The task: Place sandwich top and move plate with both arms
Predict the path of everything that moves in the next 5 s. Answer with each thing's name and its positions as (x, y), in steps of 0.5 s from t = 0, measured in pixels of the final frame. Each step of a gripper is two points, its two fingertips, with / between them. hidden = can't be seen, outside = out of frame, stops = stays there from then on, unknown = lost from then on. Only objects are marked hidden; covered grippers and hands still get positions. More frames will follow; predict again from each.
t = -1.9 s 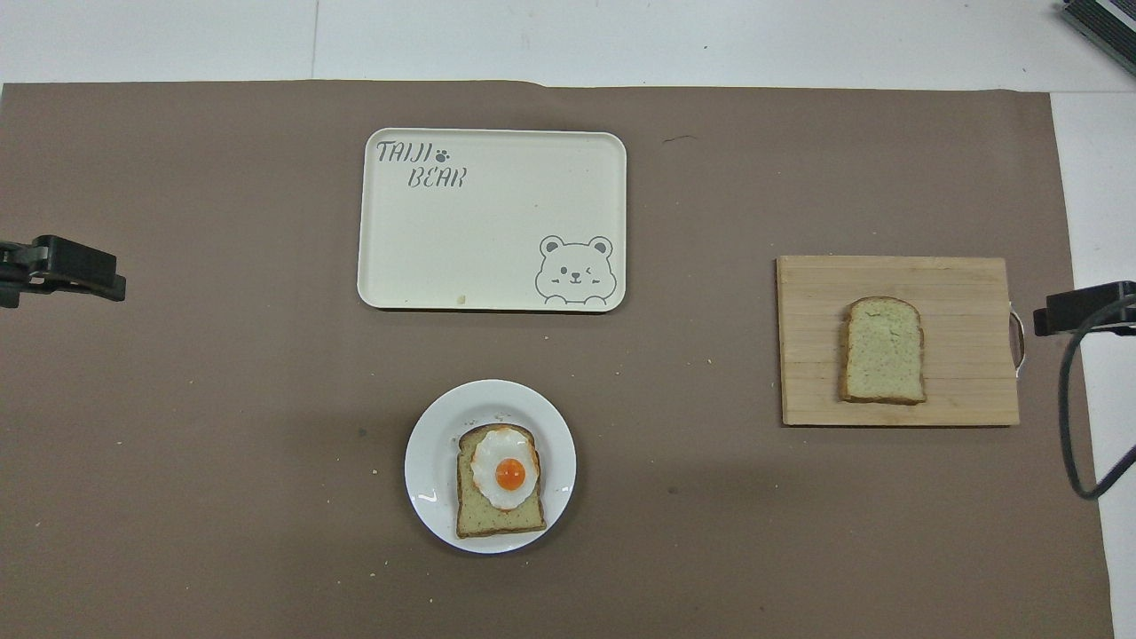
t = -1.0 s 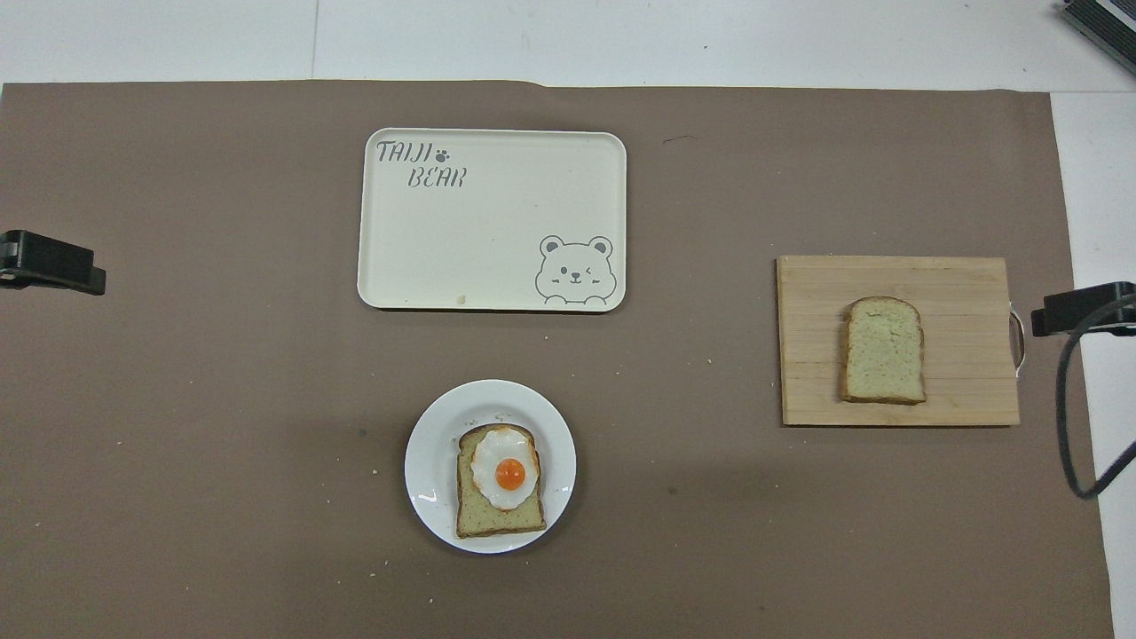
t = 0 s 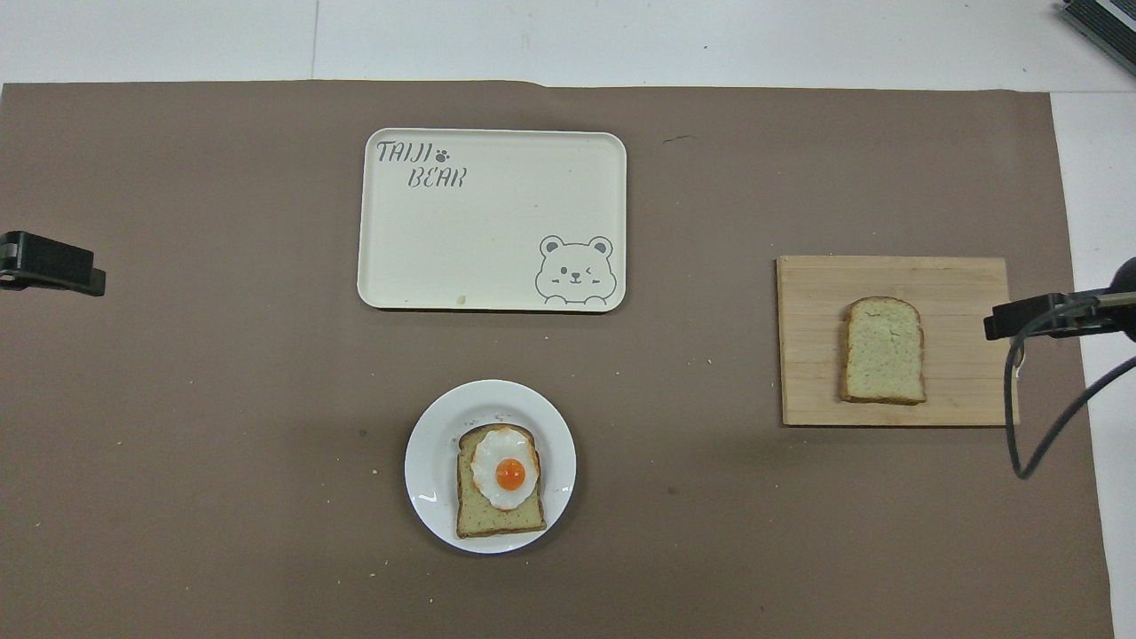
plain bread slice: (882, 350) (882, 350) (882, 350) (882, 350) (882, 350) (882, 350) (884, 350) (884, 349) (887, 340) (892, 333) (857, 335)
robot's right gripper: (1082, 323)/(990, 327) (1015, 319)/(936, 325) (988, 312)/(920, 321) (966, 322)/(905, 331) (952, 346)/(894, 350) (945, 356)/(894, 360) (917, 357)/(908, 357) (914, 357)/(912, 357) (921, 345)/(918, 346) (936, 332)/(933, 332) (907, 331)/(904, 332)

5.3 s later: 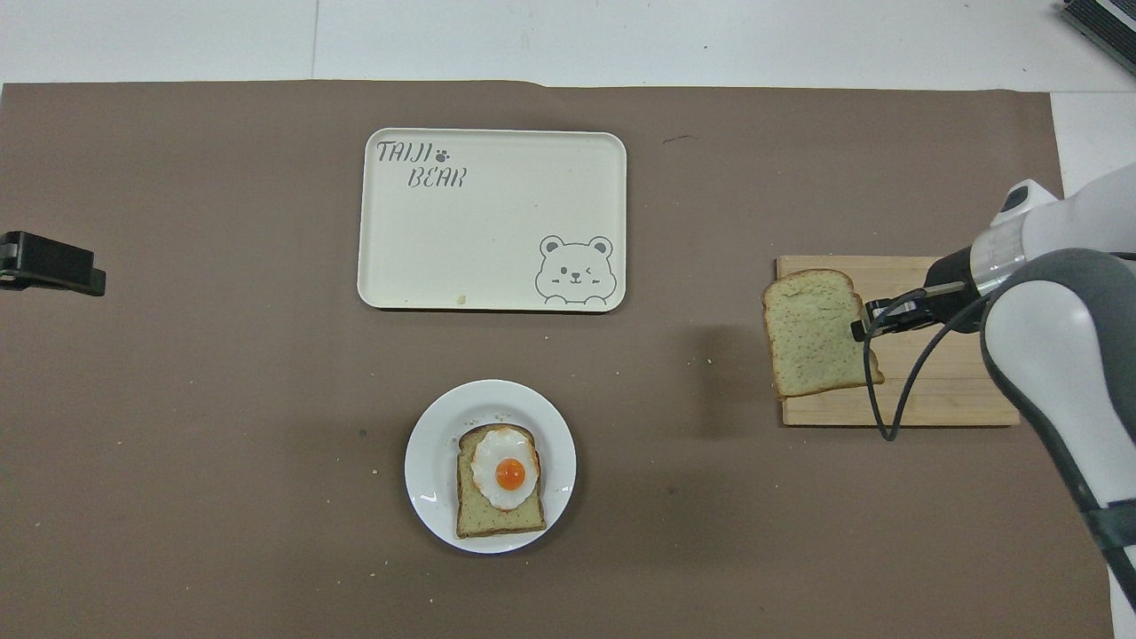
plain bread slice: (818, 334) (724, 354) (624, 385) (538, 425) (505, 455) (493, 464) stops
robot's left gripper: (89, 284)/outside (89, 284)/outside (89, 284)/outside (89, 284)/outside (89, 284)/outside (89, 284)/outside (90, 288)/outside (91, 306)/outside (129, 358)/(57, 360) (259, 388)/(212, 386) (377, 428)/(338, 424)
robot's right gripper: (859, 331)/(856, 331) (759, 353)/(757, 353) (658, 386)/(655, 386) (573, 431)/(570, 431) (540, 457)/(537, 458) (523, 464)/(520, 465) (550, 447)/(516, 449) (635, 384)/(568, 390) (747, 340)/(674, 341) (838, 325)/(761, 317) (960, 316)/(878, 301)

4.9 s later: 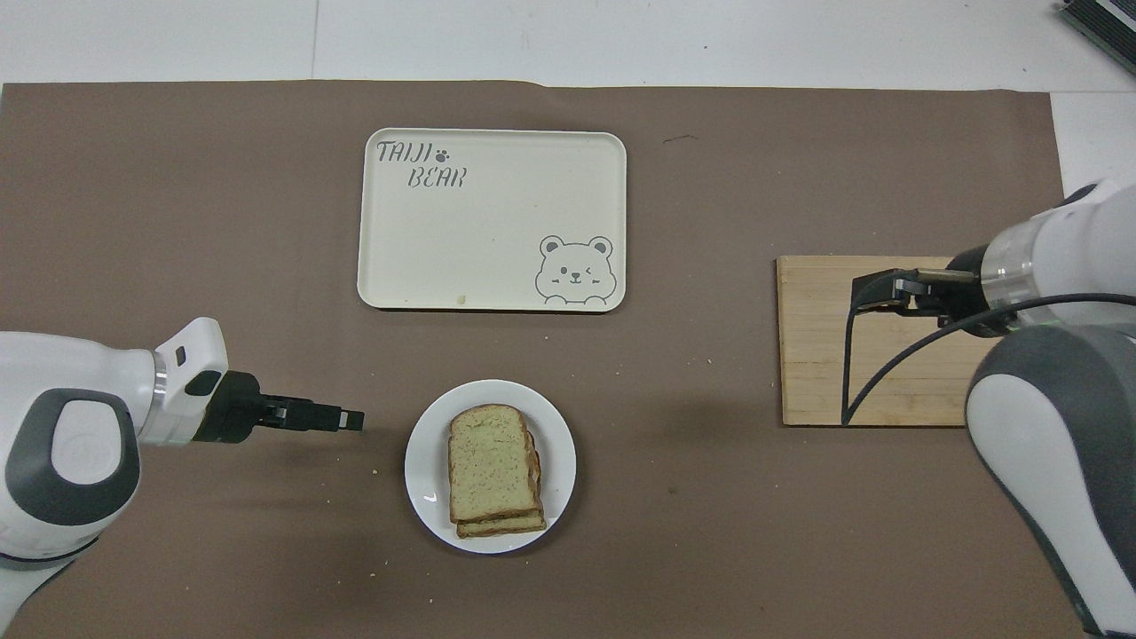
plain bread slice: (492, 465) (492, 465) (493, 465) (510, 472) (504, 458) (482, 397) (463, 313) (459, 236) (470, 203) (509, 209) (502, 211)
white round plate: (490, 467) (490, 467) (491, 467) (509, 472) (501, 460) (479, 404) (461, 320) (457, 242) (466, 210) (506, 217) (502, 218)
bread slice with egg: (501, 481) (501, 481) (502, 481) (519, 488) (509, 474) (486, 417) (468, 334) (464, 256) (477, 222) (515, 227) (509, 229)
robot's left gripper: (361, 421)/(322, 417) (429, 464)/(389, 459) (439, 481)/(418, 478) (446, 489)/(442, 488) (433, 472)/(430, 472) (406, 411)/(404, 412) (382, 326)/(381, 327) (380, 249)/(379, 250) (399, 222)/(398, 223) (443, 225)/(436, 230) (400, 208)/(370, 225)
robot's right gripper: (941, 316)/(859, 304) (1028, 311)/(934, 297) outside/(1048, 293) outside/(1044, 314) outside/(1041, 317) (1134, 326)/(1031, 323) (1130, 328)/(1027, 326) (1131, 327)/(1028, 325) stops

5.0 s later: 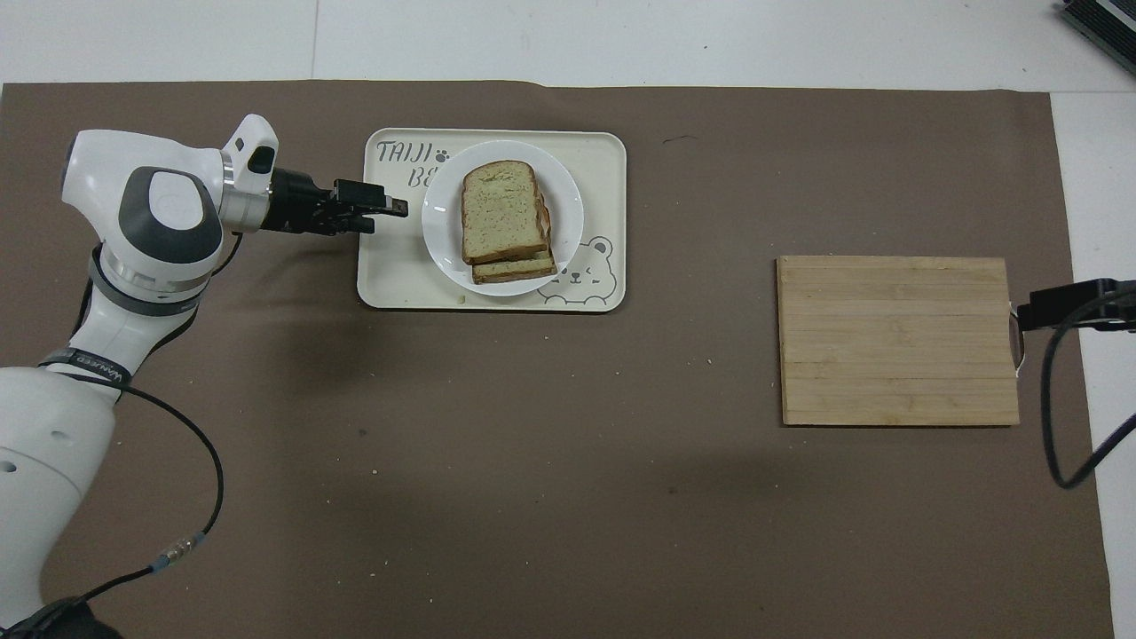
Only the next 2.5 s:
robot's left gripper: (402, 209)/(372, 226) (338, 190)/(288, 207) (242, 200)/(170, 209) (147, 246)/(52, 254) (108, 288)/(4, 293) (98, 290)/outside

